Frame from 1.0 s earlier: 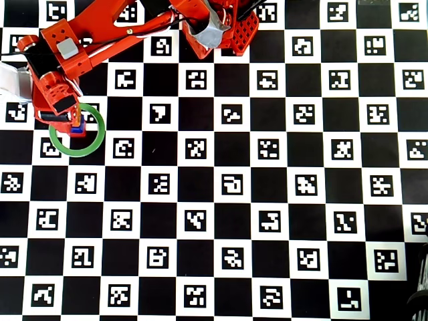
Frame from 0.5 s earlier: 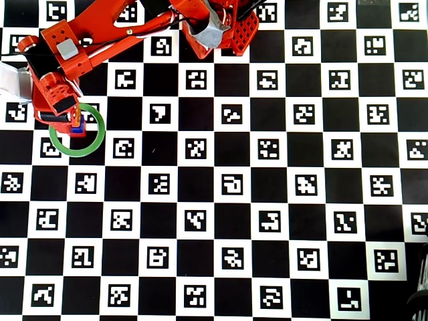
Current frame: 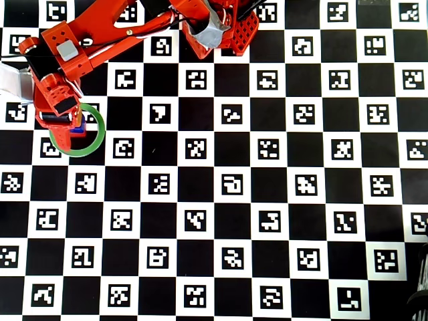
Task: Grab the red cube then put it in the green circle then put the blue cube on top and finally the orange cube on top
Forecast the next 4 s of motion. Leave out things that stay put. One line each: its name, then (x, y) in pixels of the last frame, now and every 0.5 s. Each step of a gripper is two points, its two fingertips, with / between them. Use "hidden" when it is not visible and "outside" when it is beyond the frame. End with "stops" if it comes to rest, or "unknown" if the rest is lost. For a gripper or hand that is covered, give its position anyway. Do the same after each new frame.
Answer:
red robot gripper: (66, 150)/(71, 110) (71, 147)/(73, 108) (87, 149)/(91, 116) (160, 172)/(161, 148) (207, 161)/(200, 155) (209, 145)/(203, 143) (214, 136)/(207, 134) (219, 126)/(212, 125) (223, 118)/(215, 118)

